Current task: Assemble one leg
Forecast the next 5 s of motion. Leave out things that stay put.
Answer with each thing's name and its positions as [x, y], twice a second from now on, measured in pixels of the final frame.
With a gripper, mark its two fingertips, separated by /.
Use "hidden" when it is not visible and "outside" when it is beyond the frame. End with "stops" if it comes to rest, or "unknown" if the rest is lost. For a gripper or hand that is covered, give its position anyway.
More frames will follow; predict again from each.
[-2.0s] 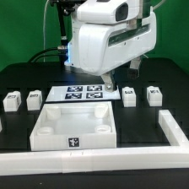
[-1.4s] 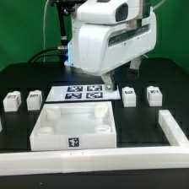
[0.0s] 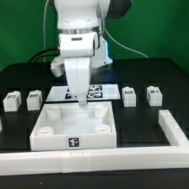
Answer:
white square tabletop: [75, 125] [75, 125] [74, 125] [77, 126] [86, 129] [96, 132] [123, 133] [124, 133] stops
gripper: [83, 103]/[84, 92] [81, 114]/[83, 101] [82, 109]/[82, 105] [82, 108]/[82, 107] [82, 108]/[82, 107] [100, 114]/[100, 112] [121, 115]/[121, 114] [125, 115]/[124, 114] [126, 122]/[123, 109] [125, 122]/[122, 108] [128, 106]/[129, 93]

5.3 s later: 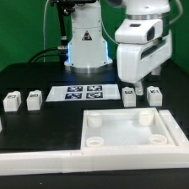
white table leg with tags: [154, 96] [154, 96] [154, 96] [154, 96] [154, 96] [154, 96] [156, 96] [157, 95] [155, 90] [153, 85] [151, 76]
gripper: [143, 91]/[155, 81] [152, 86]/[176, 79] [148, 87]/[173, 82] [143, 85]/[169, 82] [143, 85]/[169, 83] [146, 91]/[171, 89] [145, 94]/[170, 93] [152, 95]/[163, 94] [152, 95]/[163, 94] [149, 86]/[161, 85] [142, 68]/[155, 65]

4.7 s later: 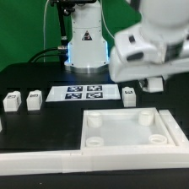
white square tabletop: [125, 133] [125, 133] [125, 133] [125, 133] [125, 133] [125, 133] [125, 133] [126, 132] [128, 131] stops
white table leg with tags: [152, 83] [150, 72] [142, 57] [142, 54] [150, 76] [155, 105] [158, 115] [160, 118] [161, 120] stops
gripper: [146, 82]/[158, 80] [144, 66]/[157, 64] [135, 52]/[150, 50] [130, 44]/[146, 42] [145, 74]/[161, 72] [147, 104]/[164, 101] [149, 110]/[166, 107] [153, 116]/[169, 113] [147, 118]/[175, 112] [143, 118]/[178, 112] [144, 114]/[180, 107]

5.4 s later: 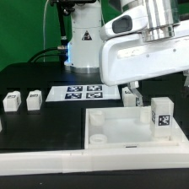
gripper: [147, 105]/[183, 97] [145, 114]/[180, 105] [143, 117]/[177, 108] [152, 113]/[169, 111] [155, 111]/[169, 115] [169, 110]/[175, 117] [162, 108]/[180, 120] [152, 111]/[186, 116] [144, 116]/[181, 114] [154, 115]/[171, 116] [160, 113]/[167, 119]

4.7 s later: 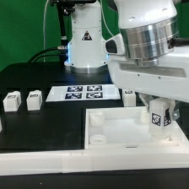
gripper: [156, 113]/[170, 117] [161, 113]/[167, 119] [154, 110]/[179, 120] [147, 114]/[184, 114] [148, 116]/[175, 113] [154, 114]/[170, 116] [162, 113]/[166, 120] [157, 111]/[172, 121] [148, 114]/[185, 115] [144, 119]/[181, 113] [151, 117]/[169, 117]

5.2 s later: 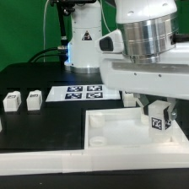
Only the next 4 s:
white square tabletop: [128, 133] [129, 128] [128, 133] [127, 133] [126, 133] [123, 132] [118, 130] [115, 129] [116, 130]
white table leg with tags: [160, 124] [164, 124] [162, 126] [162, 126] [160, 126] [154, 126] [147, 125] [143, 125] [144, 125]
gripper: [152, 114]/[167, 117] [161, 111]/[167, 119] [156, 110]/[174, 123] [149, 115]/[184, 119] [138, 121]/[176, 115] [147, 117]/[164, 118] [138, 116]/[151, 121] [134, 116]/[148, 121] [128, 113]/[156, 125]

